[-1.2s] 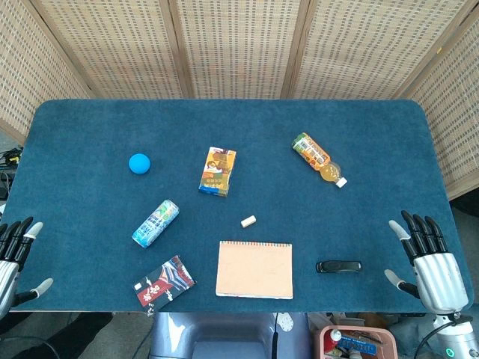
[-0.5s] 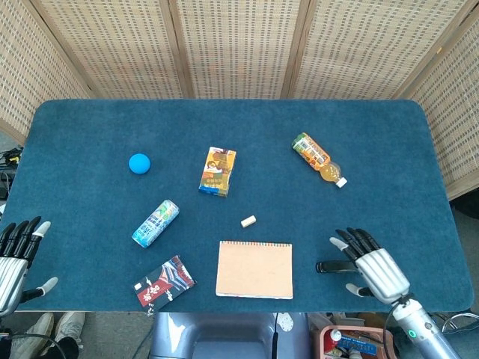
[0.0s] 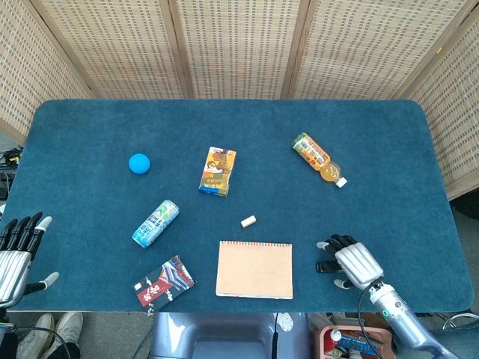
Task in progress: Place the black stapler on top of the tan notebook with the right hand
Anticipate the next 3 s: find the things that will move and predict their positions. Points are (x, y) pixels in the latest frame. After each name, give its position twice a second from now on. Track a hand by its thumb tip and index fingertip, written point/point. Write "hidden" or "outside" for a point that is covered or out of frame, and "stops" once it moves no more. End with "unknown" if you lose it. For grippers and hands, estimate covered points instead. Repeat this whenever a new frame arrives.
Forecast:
black stapler: (338, 266) (336, 264) (315, 261) (277, 262) (250, 264) stops
left robot hand: (57, 274)/(50, 218) (59, 274)/(52, 218) (59, 273)/(52, 217) (57, 271)/(49, 214) (54, 269)/(45, 211) (53, 269)/(43, 211) (58, 273)/(49, 215)
right robot hand: (335, 282)/(318, 245) (332, 271)/(326, 254) (313, 268)/(305, 252) (277, 269)/(264, 254) (251, 272)/(231, 256) (265, 268)/(236, 239) (332, 255)/(316, 213)

